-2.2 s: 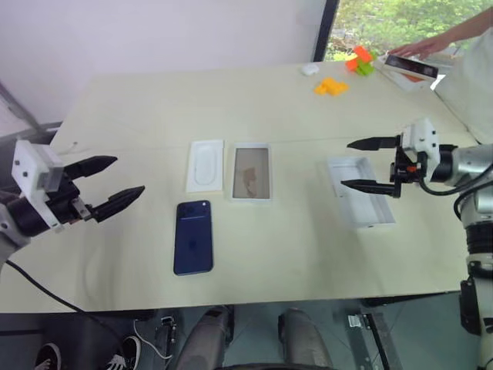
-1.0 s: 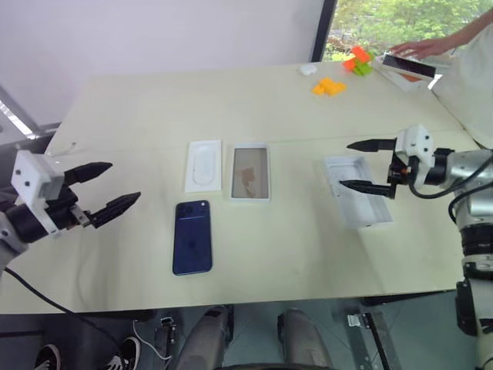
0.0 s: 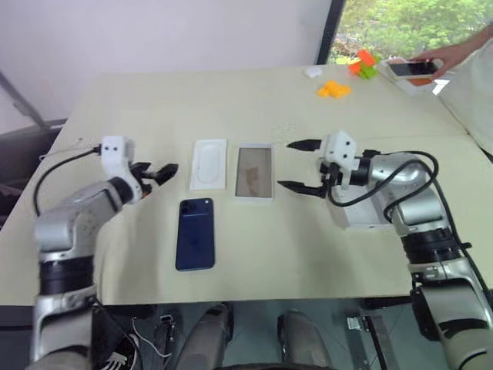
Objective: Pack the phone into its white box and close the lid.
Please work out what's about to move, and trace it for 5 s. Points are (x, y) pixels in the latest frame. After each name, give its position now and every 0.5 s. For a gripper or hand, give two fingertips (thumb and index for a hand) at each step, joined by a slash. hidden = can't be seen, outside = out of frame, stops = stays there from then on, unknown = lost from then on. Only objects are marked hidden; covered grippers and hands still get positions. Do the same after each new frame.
white moulded insert tray: (207, 165) (207, 165) (214, 164) (219, 162) (231, 162) (239, 165) (248, 168) (253, 169) stops
black-screened phone: (413, 70) (468, 85) hidden hidden hidden hidden hidden hidden hidden hidden hidden
left gripper: (151, 164)/(178, 166) (196, 168)/(210, 163) (202, 167)/(207, 163) (206, 165)/(208, 161) (216, 164)/(219, 161) (225, 166)/(228, 163) (235, 169)/(237, 166) (240, 170)/(244, 167) (242, 170)/(252, 165) (242, 169)/(257, 162) (238, 164)/(253, 157)
right gripper: (287, 146)/(277, 182) (290, 154)/(280, 187) (290, 153)/(280, 187) (293, 152)/(283, 186) (297, 151)/(287, 185) (299, 153)/(289, 187) stops
human hand: (433, 78)/(410, 60) (460, 85)/(442, 73) outside outside outside outside outside outside outside outside outside

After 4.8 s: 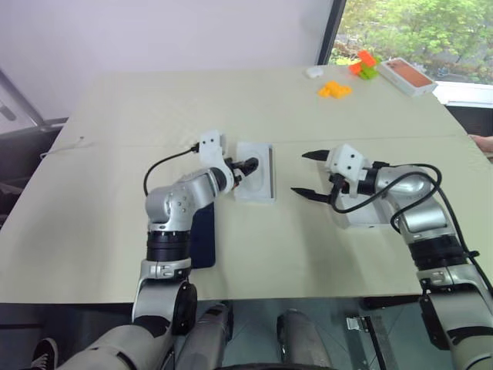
left gripper: (242, 168)/(258, 160) (232, 159)/(245, 152) (236, 169)/(239, 166) (244, 164)/(246, 160) (233, 159)/(237, 156) (221, 147)/(231, 146) (195, 147)/(216, 151) (154, 178)/(175, 189) (134, 232)/(150, 238) (155, 233)/(171, 235) (173, 234)/(190, 231)
right gripper: (301, 156)/(290, 188) (300, 150)/(289, 183) (297, 147)/(283, 180) (298, 146)/(285, 179) (298, 146)/(285, 179) (296, 146)/(283, 179) (289, 147)/(278, 181) (269, 162)/(261, 191) (236, 211)/(236, 215) (230, 220)/(230, 223) (224, 228)/(224, 230)

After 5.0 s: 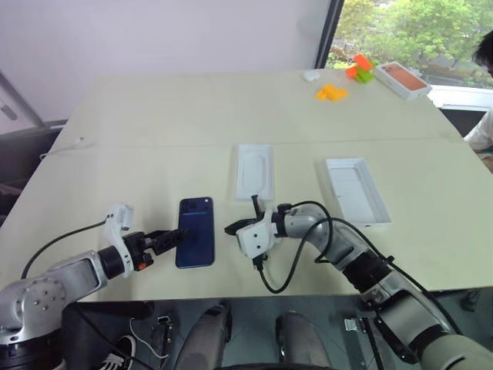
dark blue phone: (195, 234) (195, 234) (194, 232) (192, 231) (190, 231) (178, 233) (178, 234) (184, 232) (177, 225) (165, 217) (167, 205)
left gripper: (173, 234)/(190, 231) (180, 232)/(198, 228) (180, 231)/(195, 224) (179, 229)/(194, 220) (179, 229)/(195, 218) (177, 229)/(203, 217) (177, 230)/(203, 219) (185, 232)/(190, 229) (181, 224)/(185, 221) (172, 215)/(175, 211) (174, 204)/(178, 200)
right gripper: (224, 228)/(224, 230) (215, 226)/(216, 228) (211, 225)/(212, 227) (209, 224)/(210, 227) (207, 224)/(208, 227) (197, 230)/(198, 232) (198, 231)/(199, 234) (200, 231)/(201, 234) (214, 197)/(213, 212) (237, 180)/(235, 207) (246, 187)/(244, 204)

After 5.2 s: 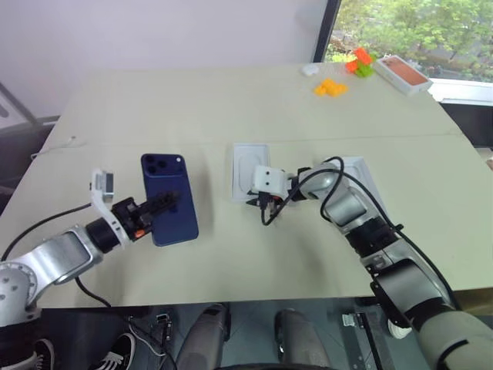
white moulded insert tray: (254, 172) (261, 189) (268, 209) (267, 212) (269, 215) (271, 215) (271, 214) (271, 214) (272, 214) hidden hidden
white box base with brown interior: (253, 173) (261, 191) (268, 210) (267, 214) (269, 216) (271, 216) (271, 215) (271, 215) (271, 215) (265, 217) (263, 217)
dark blue phone: (169, 200) (173, 198) (173, 196) (177, 196) (207, 196) (237, 199) (256, 207) (269, 210) (269, 210) (265, 214) (263, 216)
left gripper: (177, 199)/(180, 195) (181, 198)/(184, 194) (181, 196)/(184, 193) (185, 196)/(188, 192) (214, 196)/(217, 193) (242, 199)/(245, 196) (258, 207)/(262, 204) (268, 211)/(273, 208) (267, 209)/(282, 203) (259, 208)/(287, 199) (254, 208)/(276, 203)
right gripper: (247, 193)/(246, 203) (259, 212)/(257, 223) (266, 234)/(265, 245) (262, 226)/(262, 250) (285, 196)/(285, 230) (303, 181)/(301, 215) (304, 180)/(302, 215) (305, 179)/(302, 215) (304, 178)/(301, 214) (301, 176)/(297, 213) (297, 173)/(292, 209)

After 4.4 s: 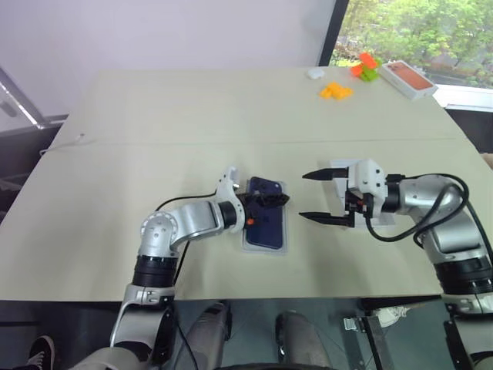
white box base with brown interior: (265, 217) (264, 217) (263, 217) (263, 217) (263, 217) (263, 217) (270, 216) (285, 214) (296, 214) (307, 214) (312, 214)
dark blue phone: (265, 214) (264, 215) (263, 217) (263, 217) (263, 217) (263, 217) (270, 215) (285, 214) (296, 214) (307, 214) (311, 214)
white box lid with blue phone picture: (357, 192) (357, 192) (357, 192) (357, 192) (357, 192) (357, 192) (357, 192) (359, 192) (363, 192) (367, 193) (368, 193)
left gripper: (260, 207)/(290, 198) (255, 208)/(278, 202) (251, 209)/(268, 206) (256, 211)/(263, 208) (251, 209)/(255, 206) (238, 208)/(241, 206) (243, 212)/(245, 210) (260, 209)/(262, 207) (267, 205)/(269, 203) (273, 202)/(275, 200) (260, 192)/(266, 197)
right gripper: (302, 177)/(298, 214) (298, 174)/(293, 210) (292, 176)/(288, 208) (281, 201)/(280, 212) (277, 215)/(277, 217) (284, 212)/(284, 215) (293, 214)/(293, 216) (307, 208)/(306, 211) (318, 198)/(318, 203) (330, 188)/(329, 194) (338, 178)/(334, 194)

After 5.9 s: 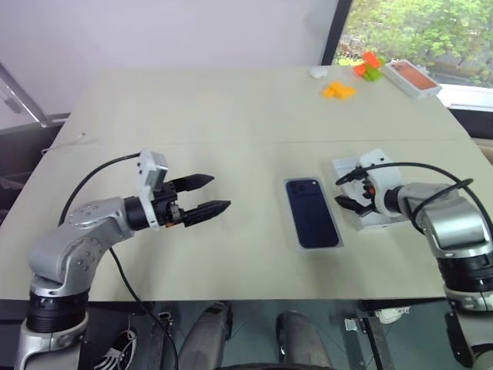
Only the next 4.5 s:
white box lid with blue phone picture: (368, 193) (333, 176) (293, 155) (255, 142) (258, 202) (263, 203) (269, 204) (278, 205) (281, 206) (302, 206)
left gripper: (214, 177)/(231, 202) (213, 175)/(230, 197) (208, 171)/(226, 192) (203, 167)/(223, 187) (219, 185)/(234, 200) (240, 206)/(242, 207) (255, 206)/(257, 207) (267, 206)/(268, 207) (268, 203)/(270, 204) (289, 198)/(290, 200)
right gripper: (336, 183)/(335, 198) (309, 170)/(310, 181) (278, 151)/(280, 158) (246, 139)/(250, 143) (248, 194)/(252, 197) (254, 196)/(258, 199) (255, 192)/(259, 196) (257, 192)/(264, 196) (294, 179)/(310, 167) (328, 206)/(334, 176)

